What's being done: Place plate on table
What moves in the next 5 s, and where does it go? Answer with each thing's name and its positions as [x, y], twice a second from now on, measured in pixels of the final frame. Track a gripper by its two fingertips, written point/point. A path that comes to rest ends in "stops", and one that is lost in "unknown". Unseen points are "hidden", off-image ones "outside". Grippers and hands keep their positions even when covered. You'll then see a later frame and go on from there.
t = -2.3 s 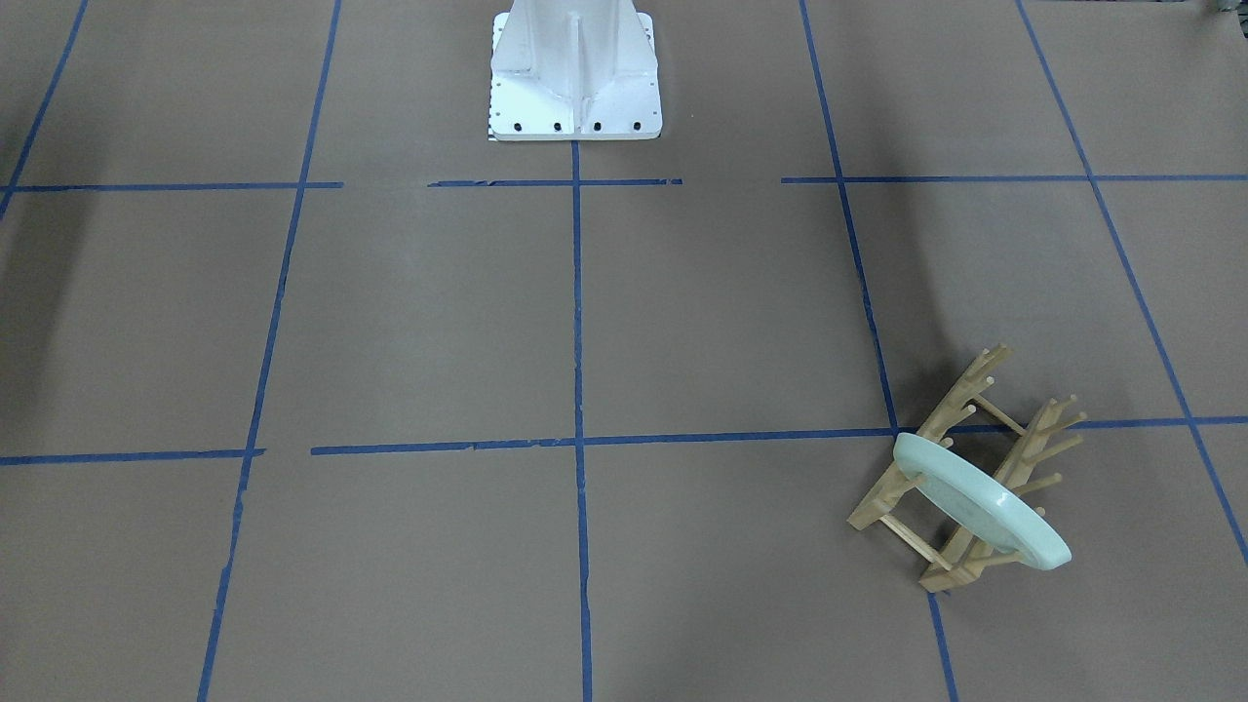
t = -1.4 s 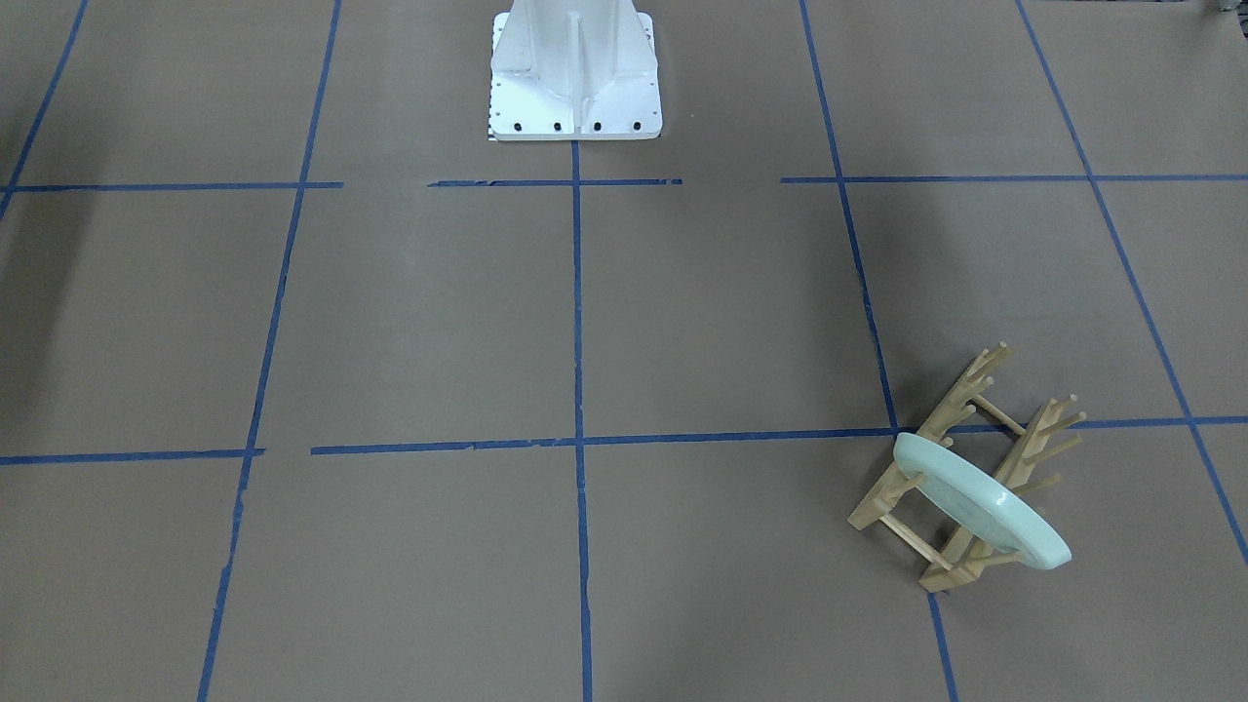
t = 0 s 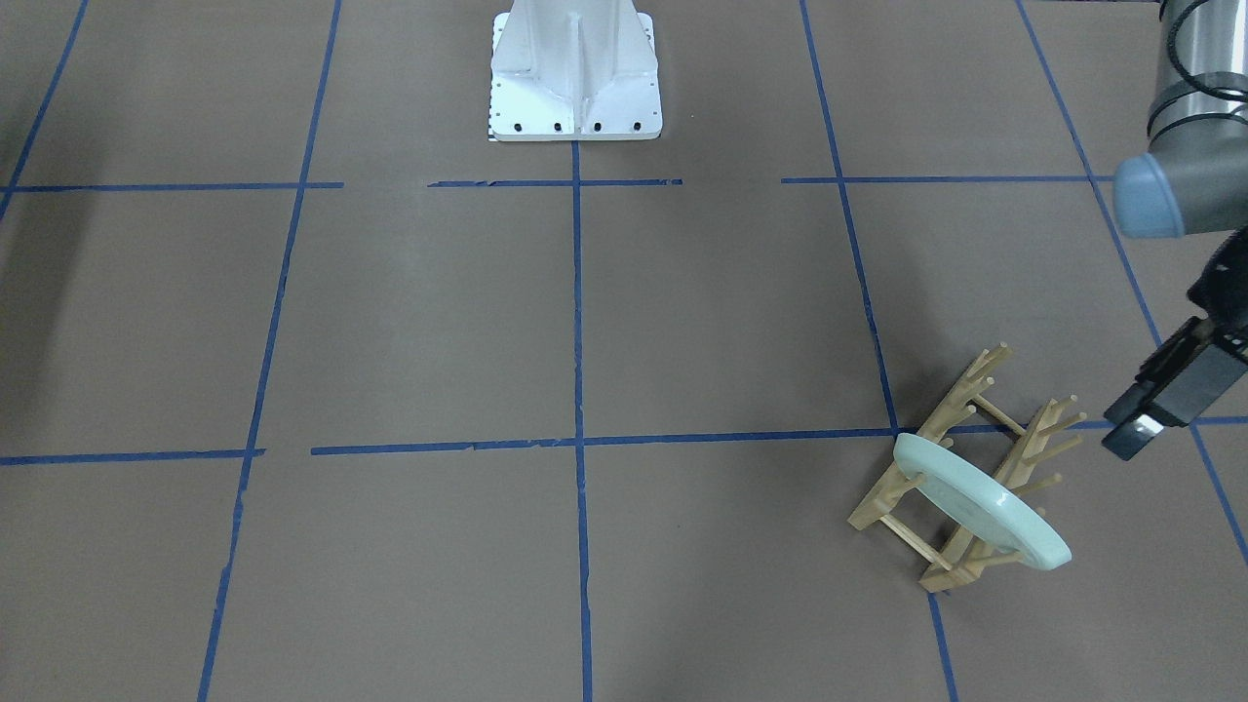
pale green plate: [979, 503] [979, 503] [979, 503] [979, 503] [982, 497] [985, 490] [998, 482] [1028, 459] [979, 387] [930, 316] [889, 330]
robot's left gripper: [1120, 426]/[1119, 451] [1045, 469]/[1037, 499] [1022, 484]/[1012, 512] [998, 488]/[987, 510] [987, 495]/[980, 508] [981, 498]/[979, 501] [987, 487]/[987, 487] [1051, 464]/[1051, 464] [1086, 368]/[1086, 369] [923, 304]/[922, 305] [796, 315]/[794, 315]

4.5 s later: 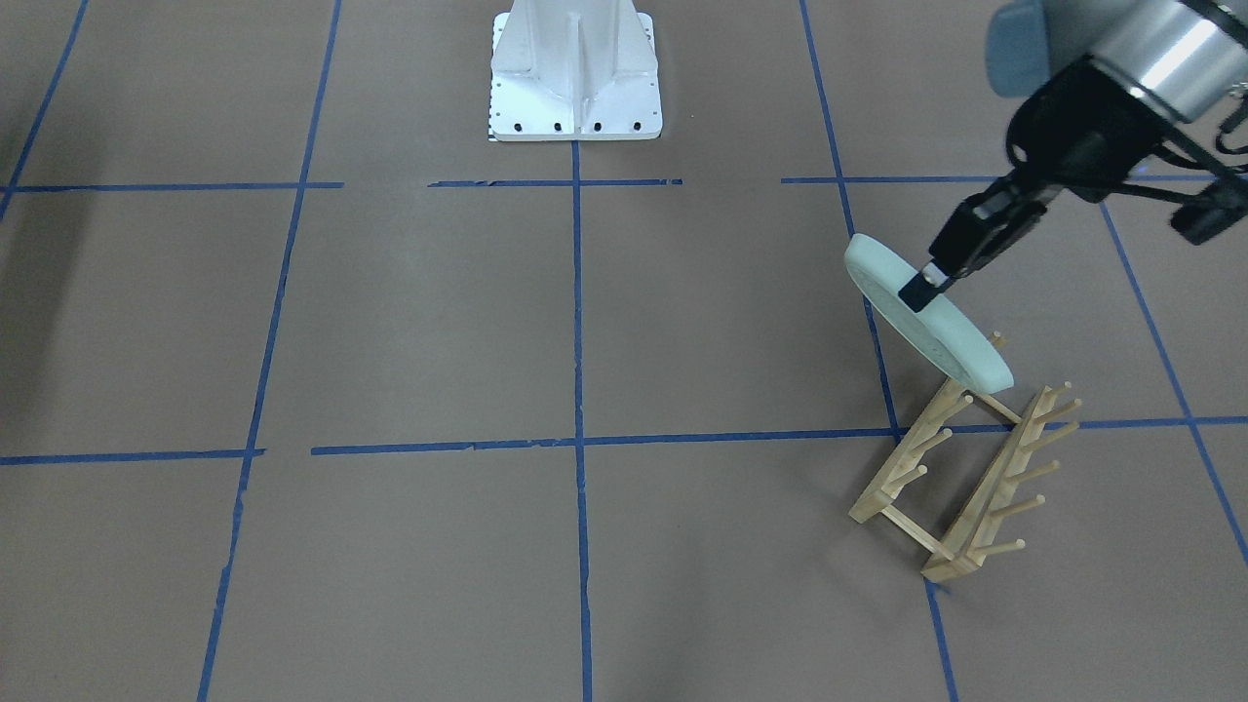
pale green plate: [928, 314] [888, 330] [848, 346] [808, 363] [779, 353] [751, 345] [741, 361] stops
robot's left gripper: [917, 305]/[916, 305] [793, 315]/[791, 315] [748, 323]/[746, 323] [734, 327]/[732, 326] [705, 309]/[703, 308] [705, 304]/[689, 298] [748, 308]/[682, 287] [908, 341]/[817, 321] [1174, 340]/[1069, 317] outside outside

